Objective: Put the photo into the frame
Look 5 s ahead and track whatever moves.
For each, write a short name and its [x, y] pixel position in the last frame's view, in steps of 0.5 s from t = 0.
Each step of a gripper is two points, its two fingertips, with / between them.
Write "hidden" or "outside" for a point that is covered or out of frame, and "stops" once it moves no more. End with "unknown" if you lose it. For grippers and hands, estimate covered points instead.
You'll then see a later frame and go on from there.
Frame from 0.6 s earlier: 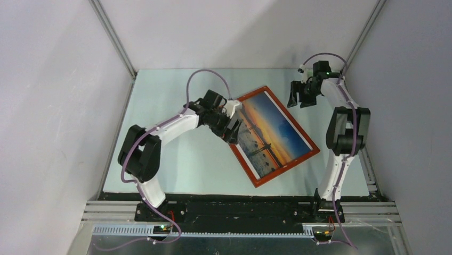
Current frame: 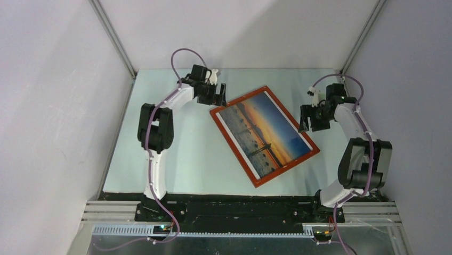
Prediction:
orange frame with sunset photo: [263, 133] [263, 135] [264, 136] [265, 137] [262, 135] [249, 131] [237, 132] stops
robot's left gripper: [211, 104]/[226, 106] [215, 108]/[229, 108] [217, 114]/[230, 113] [216, 121]/[229, 121] [209, 134]/[222, 136] [198, 147]/[211, 150] [186, 151]/[201, 152] [190, 137]/[204, 137] [195, 127]/[209, 125] [194, 121]/[209, 119] [187, 119]/[203, 120]
robot's right gripper: [299, 131]/[312, 130] [307, 151]/[319, 150] [305, 161]/[316, 159] [305, 157]/[317, 157] [302, 140]/[313, 140] [283, 119]/[293, 118] [267, 111]/[277, 109] [281, 119]/[292, 119] [280, 131]/[290, 133] [276, 136]/[286, 137] [288, 123]/[302, 124]

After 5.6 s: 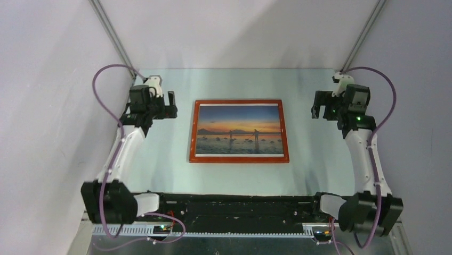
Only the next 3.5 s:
robot's left gripper: [156, 109]/[176, 109] [134, 115]/[157, 113] [133, 124]/[157, 122] [139, 131]/[162, 130] stops
robot's right gripper: [312, 110]/[334, 110] [316, 117]/[339, 117] [313, 127]/[336, 126] [314, 130]/[337, 128] [310, 132]/[333, 129] stops

